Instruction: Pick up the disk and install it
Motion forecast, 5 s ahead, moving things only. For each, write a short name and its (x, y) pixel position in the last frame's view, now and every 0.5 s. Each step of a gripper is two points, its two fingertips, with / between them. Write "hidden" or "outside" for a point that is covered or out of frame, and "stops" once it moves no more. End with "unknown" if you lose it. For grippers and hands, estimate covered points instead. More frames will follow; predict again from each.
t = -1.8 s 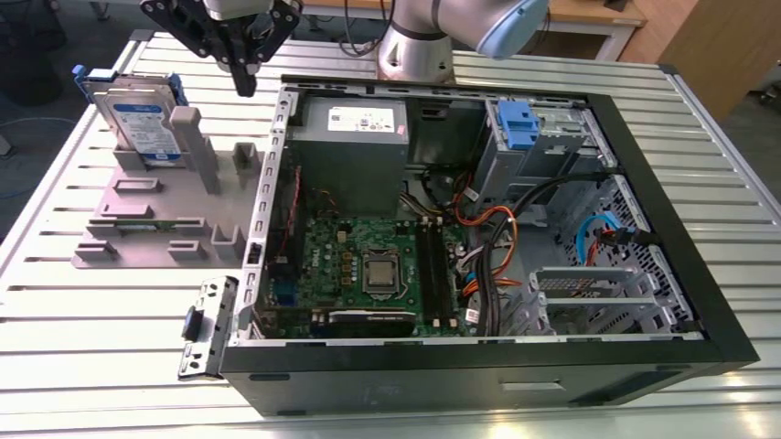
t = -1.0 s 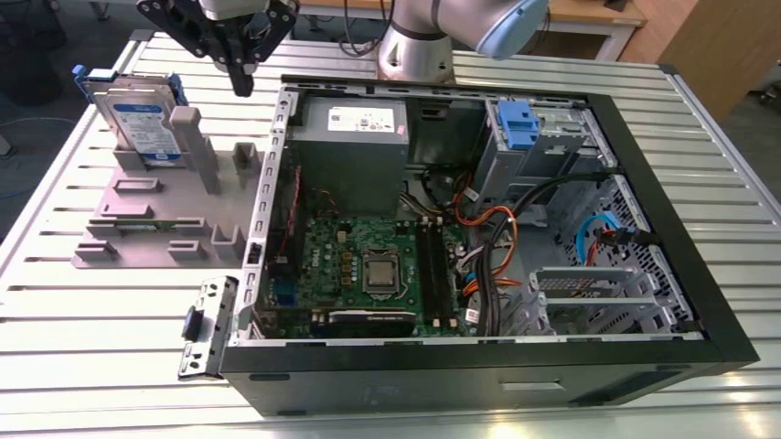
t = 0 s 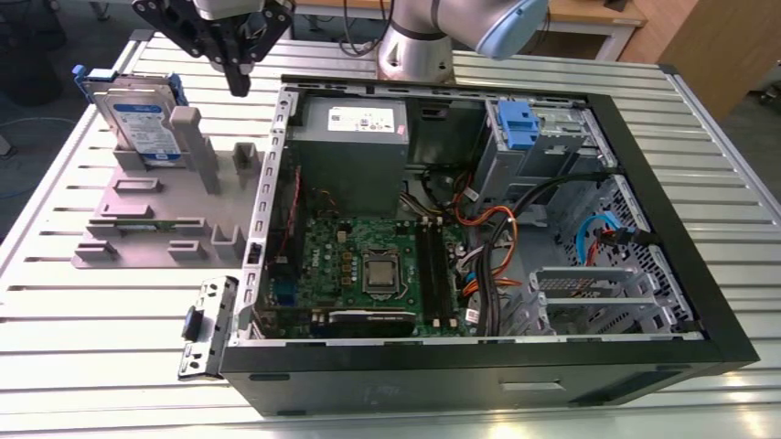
gripper: (244, 91)/(244, 91) (242, 91)/(242, 91) (241, 91)/(240, 91) (239, 91)/(239, 91) (238, 91)/(237, 91) (236, 91)/(236, 91) (235, 91)/(234, 91) stops

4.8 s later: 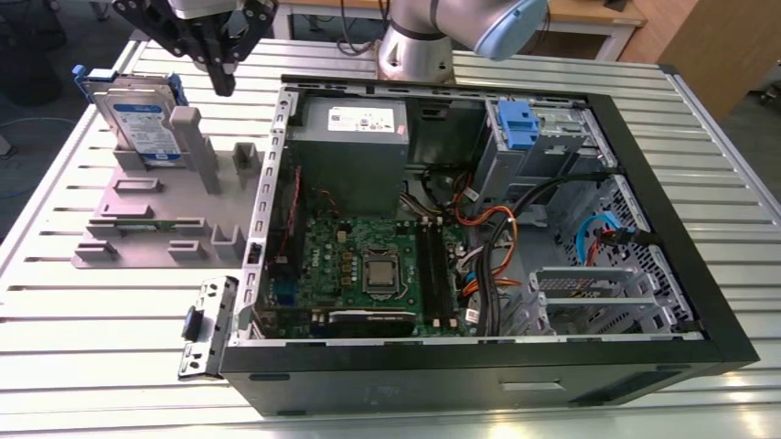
gripper: (229, 91)/(229, 91) (227, 91)/(227, 91) (226, 91)/(226, 91) (224, 91)/(224, 91) (223, 91)/(222, 91) (221, 91)/(221, 91) (220, 91)/(219, 91) (218, 91)/(218, 91) stops

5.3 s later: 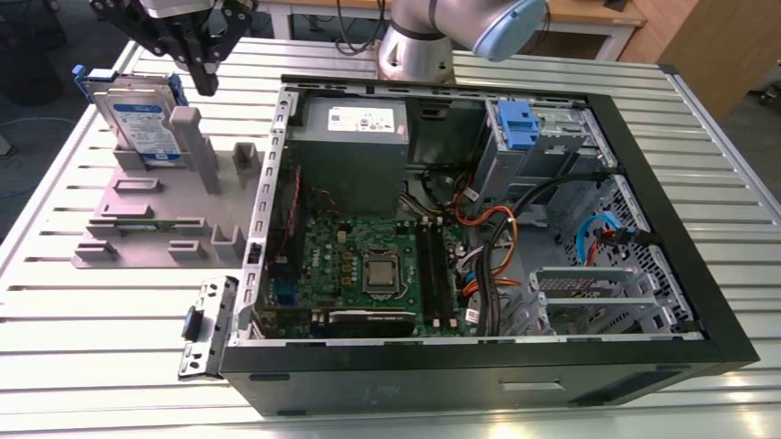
gripper: (212, 91)/(212, 91) (211, 91)/(210, 91) (209, 90)/(209, 90) (208, 91)/(208, 90) (205, 90)/(205, 90) (204, 90)/(204, 90) (202, 90)/(202, 90) (200, 90)/(200, 90) stops

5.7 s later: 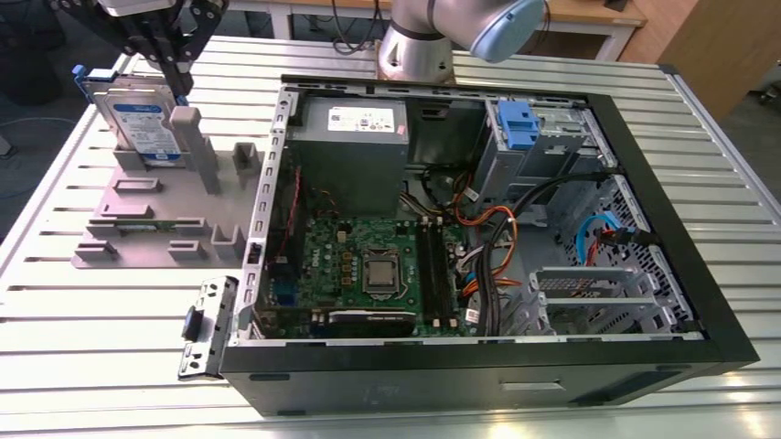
gripper: (187, 90)/(187, 90) (174, 90)/(174, 90) (168, 90)/(168, 90) (167, 90)/(167, 90) (163, 90)/(163, 90) (149, 90)/(149, 90) (133, 90)/(133, 90) (132, 90)/(132, 90) (131, 90)/(131, 90) (123, 90)/(122, 90) (119, 90)/(119, 90)

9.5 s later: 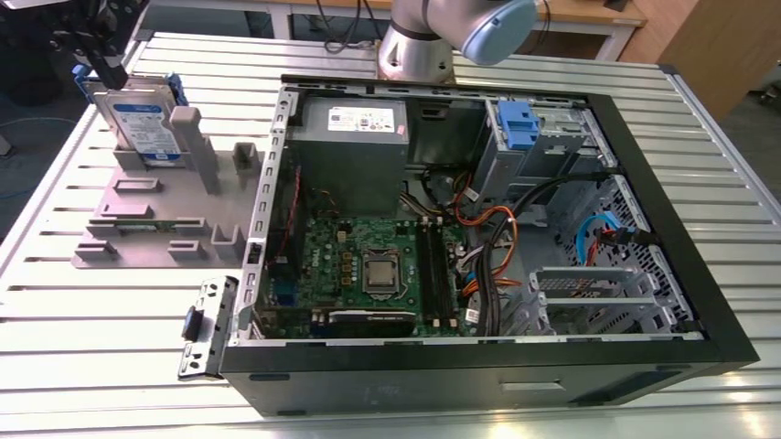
gripper: (122, 84)/(121, 84) (121, 87)/(121, 87) (121, 87)/(120, 87) (116, 87)/(116, 87) (112, 87)/(112, 87) (110, 87)/(109, 87) stops

